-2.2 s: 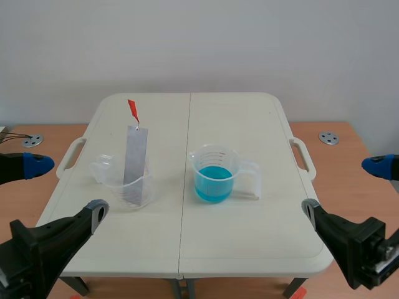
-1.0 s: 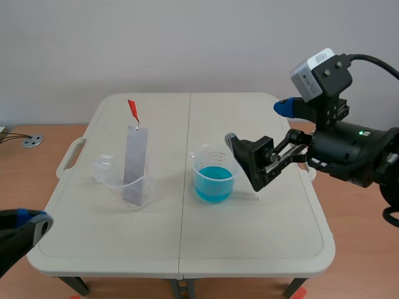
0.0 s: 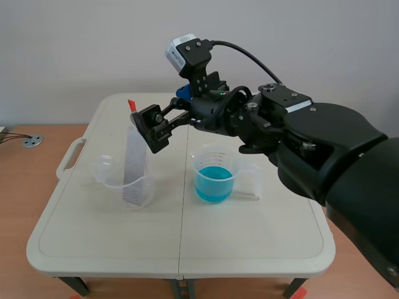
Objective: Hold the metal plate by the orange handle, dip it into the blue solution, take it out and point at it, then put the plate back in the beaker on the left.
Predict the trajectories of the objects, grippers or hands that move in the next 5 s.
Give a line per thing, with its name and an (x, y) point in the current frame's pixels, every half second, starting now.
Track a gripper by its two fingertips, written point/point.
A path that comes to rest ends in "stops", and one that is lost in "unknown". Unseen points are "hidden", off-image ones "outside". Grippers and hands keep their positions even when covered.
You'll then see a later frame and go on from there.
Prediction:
metal plate with orange handle: (135, 162) (135, 162) (135, 162) (135, 162) (135, 162) (136, 161) (128, 160) (119, 157) (110, 152) (113, 120) (138, 95)
robot's right gripper: (138, 114)/(179, 95) (102, 121)/(145, 104) (101, 122)/(144, 106) (110, 113)/(135, 104) (123, 107)/(135, 103) (138, 107)/(139, 106) (121, 109)/(122, 109) (107, 107)/(108, 106) (95, 99)/(96, 99) (98, 60)/(99, 60) (120, 8)/(122, 7)

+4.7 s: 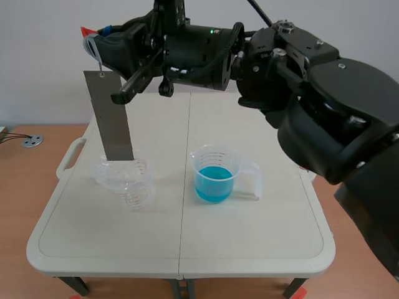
metal plate with orange handle: (110, 110) (156, 86) (206, 80) (217, 82) (219, 81) (222, 79) (222, 79) (222, 79) (223, 80) (223, 97) (218, 113)
robot's left gripper: outside outside (24, 183)/(24, 183) (93, 151)/(93, 151) (139, 134)/(139, 134) (160, 130)/(160, 130) (179, 138)/(179, 138) (179, 138)/(179, 138) (130, 130)/(130, 130) (22, 187)/(22, 187) outside
robot's right gripper: (95, 42)/(96, 41) (151, 2)/(152, 1) (217, 5)/(218, 5) (225, 12)/(227, 11) (228, 10)/(229, 9) (233, 5)/(235, 5) (233, 5)/(235, 5) (233, 5)/(235, 5) (233, 7)/(234, 7) (233, 29)/(234, 28) (227, 55)/(228, 54)

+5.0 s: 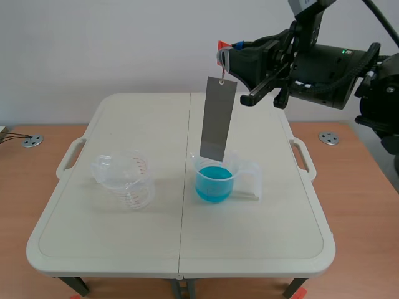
metal plate with orange handle: (218, 113) (218, 138) (218, 152) (219, 155) (219, 155) (219, 155) (218, 154) (215, 148) (212, 142) (210, 128) (209, 110)
robot's right gripper: (227, 55)/(228, 54) (224, 90)/(225, 90) (219, 112)/(220, 112) (219, 114)/(220, 114) (219, 114)/(220, 114) (219, 114)/(220, 114) (219, 114)/(220, 114) (219, 114)/(220, 114) (214, 102)/(215, 101) (222, 71)/(223, 70) (212, 47)/(213, 47)

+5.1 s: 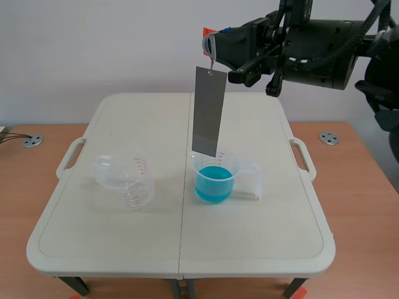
metal plate with orange handle: (208, 106) (219, 83) (218, 82) (218, 82) (218, 82) (218, 82) (218, 82) (218, 81) (219, 81) (216, 79) (201, 69)
robot's left gripper: outside outside (50, 170)/(50, 170) (110, 146)/(110, 146) (146, 147)/(146, 147) (168, 130)/(168, 130) (172, 132)/(172, 132) (172, 132)/(172, 132) (126, 129)/(126, 129) (19, 166)/(19, 166) outside
robot's right gripper: (212, 42)/(213, 42) (224, 12)/(225, 11) (224, 10)/(225, 10) (223, 9)/(225, 9) (223, 9)/(225, 9) (223, 9)/(225, 9) (223, 9)/(225, 9) (223, 9)/(225, 9) (225, 8)/(226, 7) (225, 7)/(226, 7) outside

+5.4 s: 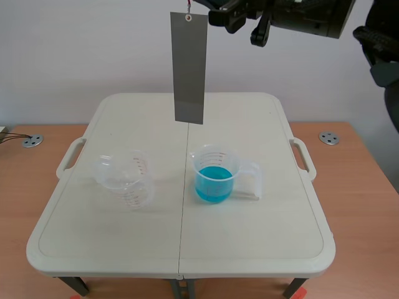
metal plate with orange handle: (189, 61) (153, 66) (117, 70) (103, 80) (105, 94) (99, 119) (113, 138) (125, 156) (130, 163) (132, 162) (133, 161)
robot's right gripper: outside outside outside (80, 10)/(81, 10) (80, 32)/(82, 31) (78, 49)/(79, 48) (94, 80)/(95, 80) (109, 107)/(110, 106) (113, 125)/(114, 125) (108, 132)/(122, 122) (128, 118)/(169, 100)

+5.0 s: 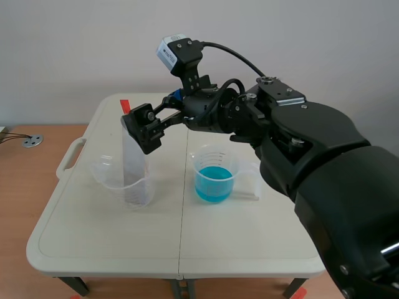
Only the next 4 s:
robot's left gripper: outside outside outside outside/(8, 147) (26, 86)/(79, 124) (60, 108)/(110, 148) stops
robot's right gripper: (128, 118)/(169, 100) (166, 100)/(205, 80) (204, 118)/(246, 90) (243, 147)/(284, 116) (247, 164)/(287, 132) stops

